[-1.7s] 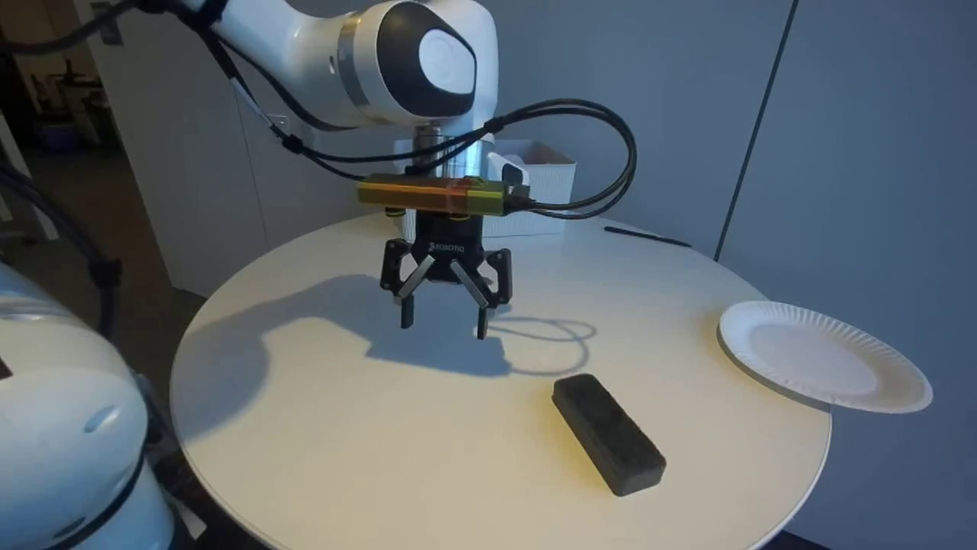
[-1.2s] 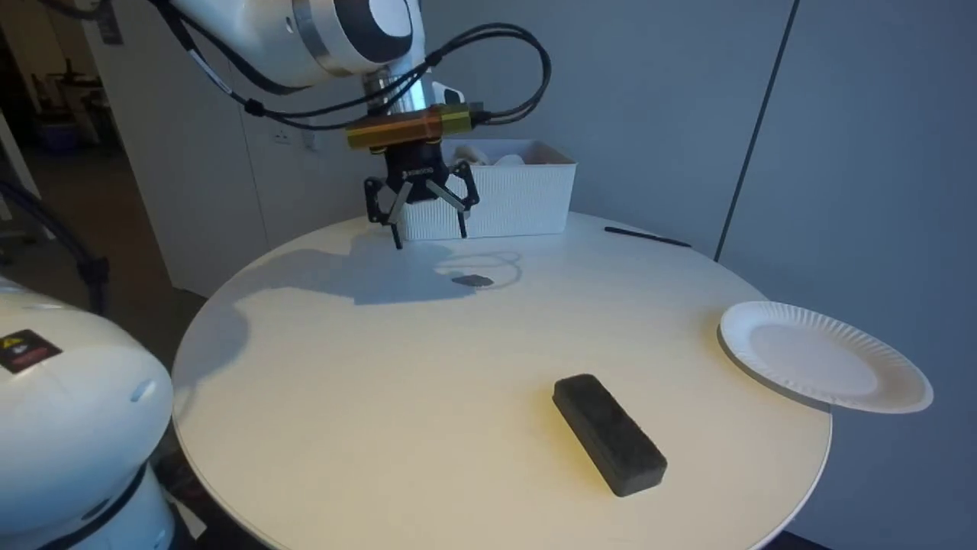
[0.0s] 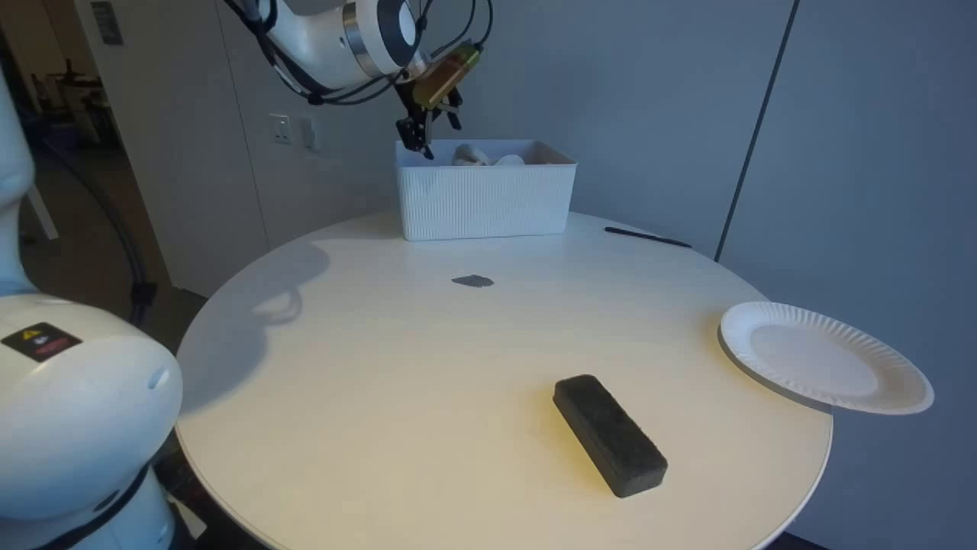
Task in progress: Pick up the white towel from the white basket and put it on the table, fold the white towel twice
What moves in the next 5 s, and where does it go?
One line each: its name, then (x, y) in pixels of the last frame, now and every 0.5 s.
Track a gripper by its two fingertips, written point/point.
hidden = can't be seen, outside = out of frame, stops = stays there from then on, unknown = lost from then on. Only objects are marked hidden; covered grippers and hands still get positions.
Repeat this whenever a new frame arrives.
gripper: (454, 128)/(430, 156) (477, 128)/(460, 158) (491, 148)/(482, 162) (497, 135)/(494, 140) (527, 40)/(522, 49) (508, 112)/(482, 134) (465, 138)/(437, 164) (458, 99)/(437, 130) (492, 115)/(469, 144) (494, 158)/(474, 175) (491, 158)/(487, 162)

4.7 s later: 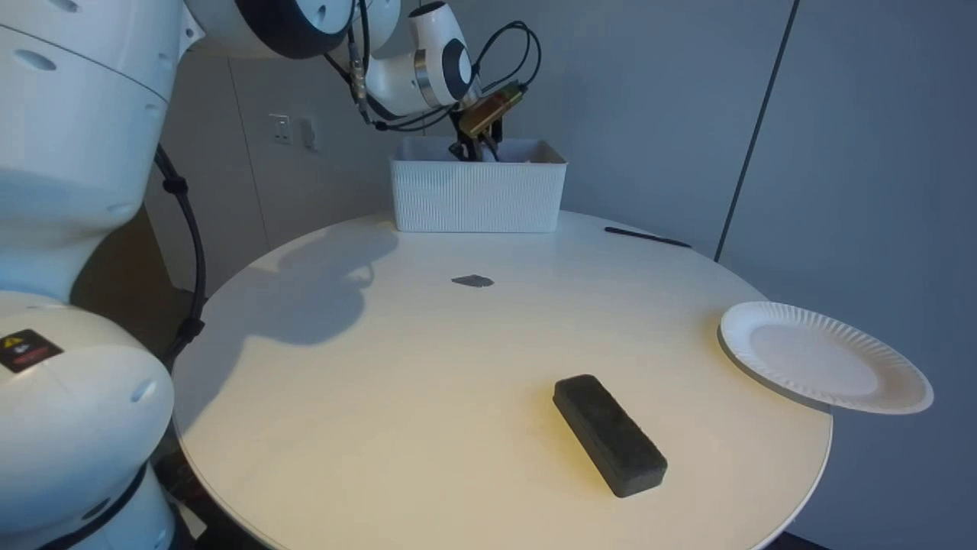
white towel: (487, 165) (490, 163) (490, 162) (491, 154) (496, 120) (551, 82) (613, 135) (680, 267) (646, 329) (573, 325) (504, 309)
gripper: (494, 160)/(481, 172) (491, 150)/(490, 151) (494, 142)/(491, 145) (493, 128)/(493, 129) (514, 30)/(513, 31) outside outside (753, 83)/(750, 85) (563, 221)/(561, 222) (454, 249)/(453, 250) (382, 244)/(380, 245)

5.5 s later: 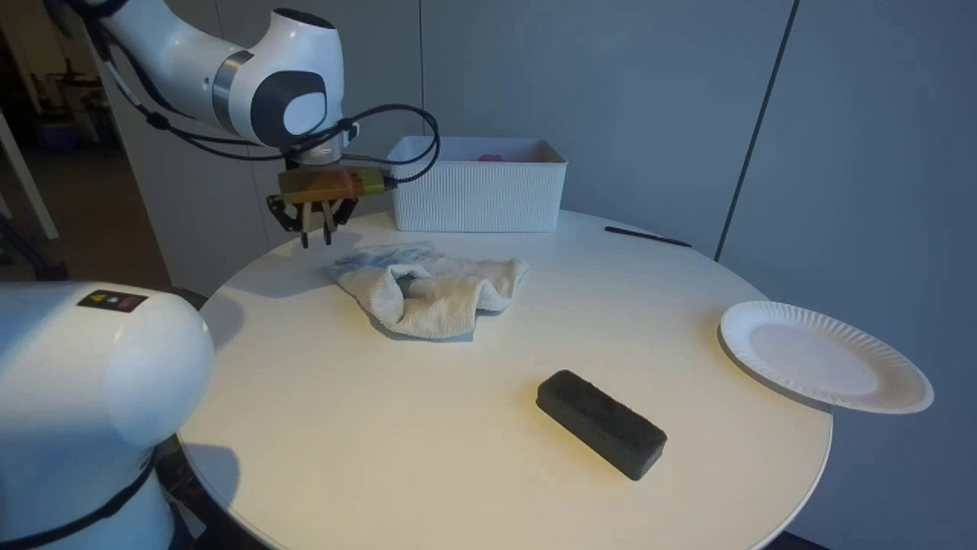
white towel: (430, 292) (430, 292) (430, 292) (430, 292) (430, 292) (429, 295) (429, 293) (433, 279) (448, 275) (465, 281) (456, 284)
gripper: (326, 241)/(306, 244) (413, 228)/(371, 245) (459, 263)/(404, 279) (421, 282)/(359, 279) (412, 287)/(352, 279) (396, 308)/(352, 301) (380, 310)/(369, 309) (413, 241)/(406, 242) (472, 218)/(466, 220) (492, 255)/(487, 258) (487, 245)/(467, 250)

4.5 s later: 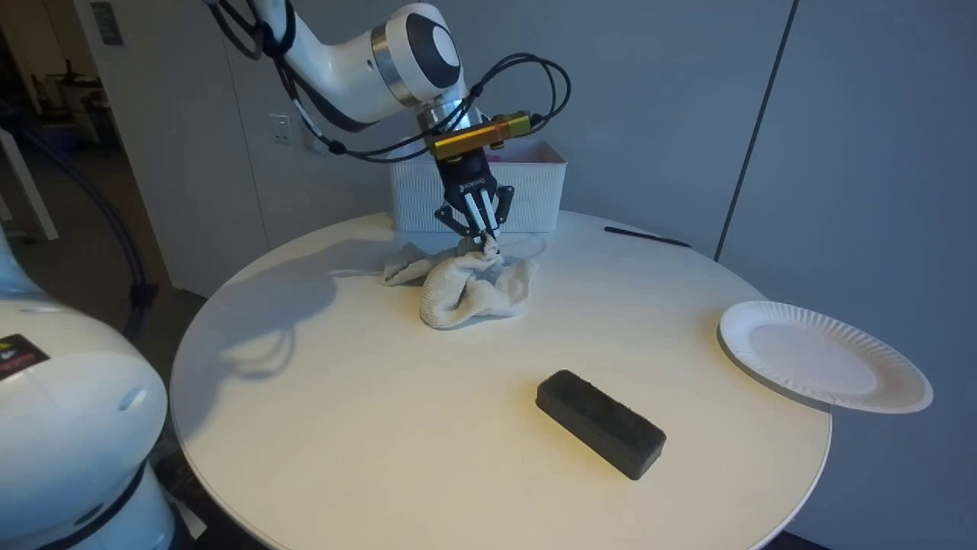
white towel: (466, 281) (457, 284) (456, 284) (456, 284) (456, 284) (456, 284) (456, 283) (456, 281) (463, 262) (470, 242) (470, 258)
gripper: (494, 254)/(489, 256) (485, 249)/(467, 253) (441, 202)/(395, 206) (409, 235)/(362, 234) (395, 253)/(355, 263) (400, 257)/(369, 273) (399, 259)/(385, 270) (395, 257)/(393, 260) (393, 205)/(391, 208) (467, 158)/(465, 162) (467, 220)/(464, 222)

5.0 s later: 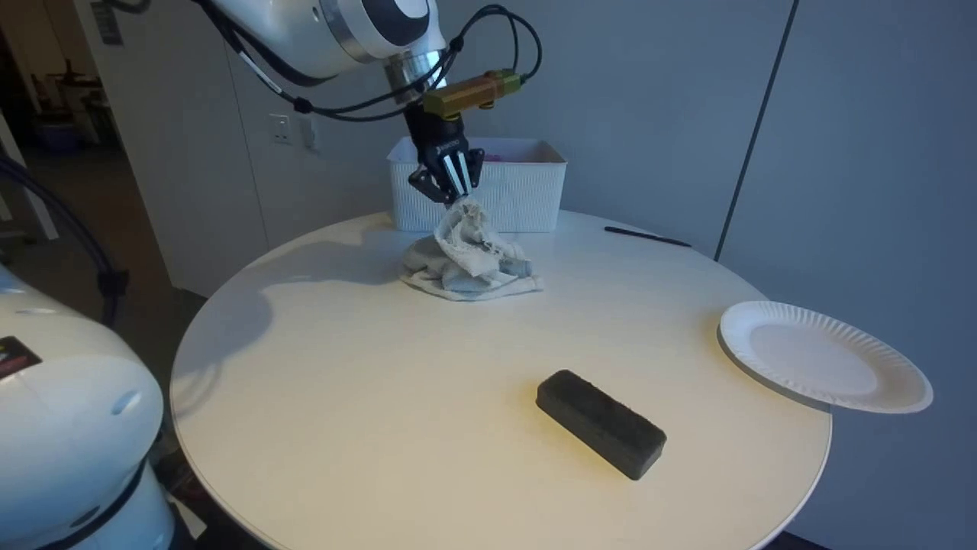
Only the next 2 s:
gripper: (467, 220)/(464, 222) (418, 256)/(415, 256) (431, 253)/(428, 254) (442, 258)/(430, 265) (445, 196)/(411, 216)

